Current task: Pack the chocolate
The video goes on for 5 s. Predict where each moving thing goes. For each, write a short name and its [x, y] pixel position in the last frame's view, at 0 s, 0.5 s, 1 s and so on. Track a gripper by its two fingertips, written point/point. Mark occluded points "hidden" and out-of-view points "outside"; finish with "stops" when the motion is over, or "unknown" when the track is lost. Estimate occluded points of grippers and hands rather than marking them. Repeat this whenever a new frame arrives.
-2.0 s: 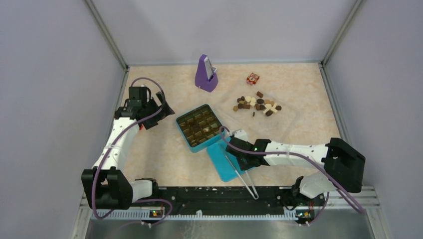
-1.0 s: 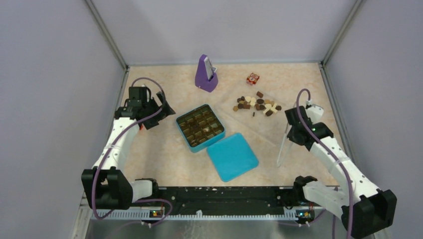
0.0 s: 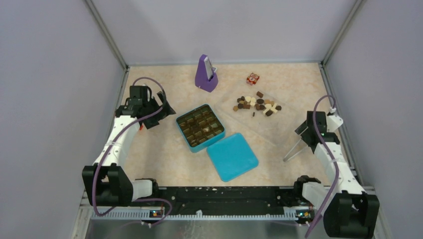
metal tongs: [302, 147] [301, 147] [301, 144] [296, 134] [295, 128] [294, 126] [295, 127] [295, 127] [296, 128] [292, 109] [268, 116]
robot's right gripper: [303, 133]/[316, 145] [298, 145]/[307, 154] [297, 145]/[302, 150] [292, 137]/[298, 140] [289, 130]/[296, 133] [286, 129]/[299, 134] [291, 130]/[300, 134] [290, 131]/[299, 135] [293, 132]/[296, 134] [290, 117]/[294, 118] [260, 127]/[263, 127]

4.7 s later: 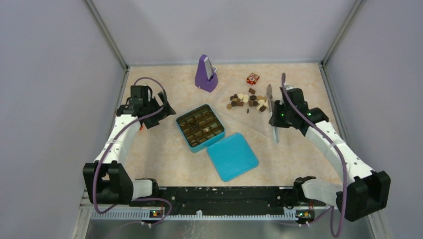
metal tongs: [273, 114] [263, 118] [256, 119] [256, 118] [256, 117] [259, 118] [277, 124] [298, 132] [296, 135] [295, 137] [293, 137]
robot's right gripper: [271, 121]/[274, 122] [258, 127]/[262, 127] [255, 127]/[260, 127] [252, 125]/[257, 124] [254, 121]/[259, 120] [254, 121]/[258, 121] [278, 124]/[282, 125] [296, 133]/[300, 135] [291, 139]/[297, 143] [289, 139]/[297, 145] [290, 139]/[295, 142]

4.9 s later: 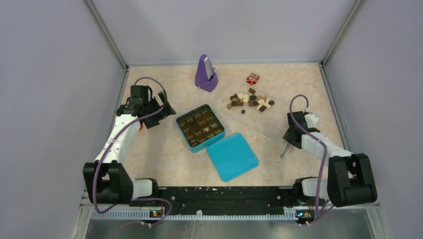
metal tongs: [293, 139] [291, 123] [276, 118] [257, 123] [253, 121] [252, 120] [251, 120] [251, 121] [251, 120] [248, 121] [239, 128]
small dark square chocolate: [243, 112] [243, 112] [243, 112] [243, 112] [243, 112] [243, 112] [243, 112] hidden hidden [241, 109] [228, 115]
robot's right gripper: [290, 138]/[296, 142] [292, 130]/[293, 131] [266, 124]/[268, 125] [253, 127]/[258, 127] [251, 125]/[257, 124] [249, 124]/[255, 123] [248, 123]/[253, 123] [248, 125]/[253, 124] [249, 124]/[254, 124] [252, 123]/[257, 123] [232, 130]/[236, 129]

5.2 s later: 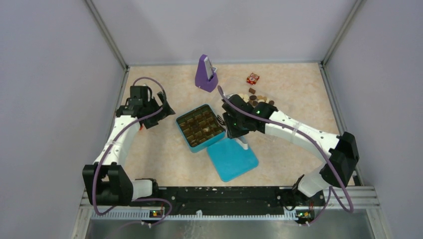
metal tongs: [233, 132] [232, 132] [231, 132] [236, 126] [250, 117] [263, 119] [270, 119] [271, 119] [271, 120] [264, 119] [239, 119]
brown rectangular chocolate: hidden hidden hidden hidden hidden [262, 108] hidden hidden [265, 107] [256, 105] [227, 107]
robot's right gripper: [229, 135]/[234, 133] [229, 136]/[233, 134] [227, 136]/[233, 134] [229, 132]/[231, 131] [263, 119]/[268, 119] [268, 126]/[274, 127] [265, 123]/[271, 124] [267, 122]/[272, 123] [268, 123]/[272, 124] [263, 119]/[267, 119] [233, 119]/[237, 118]

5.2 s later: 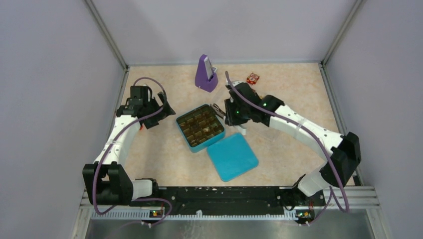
metal tongs: [229, 119] [224, 119] [221, 117] [223, 112] [258, 114] [268, 121] [266, 118] [266, 119] [267, 119] [268, 119] [247, 129]
brown rectangular chocolate: [215, 108] [209, 110] [206, 110] stops
white chocolate piece: hidden hidden hidden hidden hidden [259, 106] hidden hidden hidden [264, 107] [236, 119]
robot's right gripper: [227, 122]/[231, 121] [220, 122]/[224, 121] [216, 120]/[222, 118] [222, 114]/[224, 114] [263, 118]/[267, 118] [262, 122]/[269, 123] [262, 121]/[268, 122] [264, 120]/[269, 121] [264, 122]/[268, 122] [266, 123]/[270, 123] [258, 121]/[262, 121]

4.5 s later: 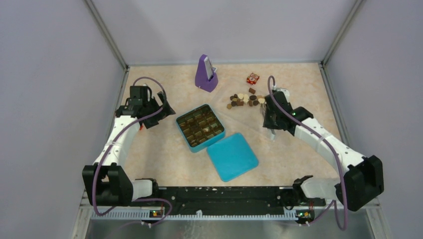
metal tongs: [268, 119] [247, 129] [225, 138] [214, 143] [214, 143] [225, 129] [259, 120] [260, 123] [257, 119] [257, 117] [255, 116]
white chocolate piece: [264, 107] [236, 119] [208, 131] [194, 139] [195, 143] stops
brown square chocolate: [255, 103] [255, 103] [255, 103] [255, 103] [255, 103] hidden [255, 103] [255, 103] hidden hidden [247, 102]
robot's right gripper: [266, 123]/[270, 123] [259, 121]/[263, 121] [222, 135]/[225, 133] [214, 145]/[218, 143] [214, 146]/[218, 144] [217, 140]/[220, 139] [261, 120]/[265, 120] [258, 127]/[263, 127] [254, 123]/[260, 123] [254, 121]/[258, 120] [256, 118]/[261, 118]

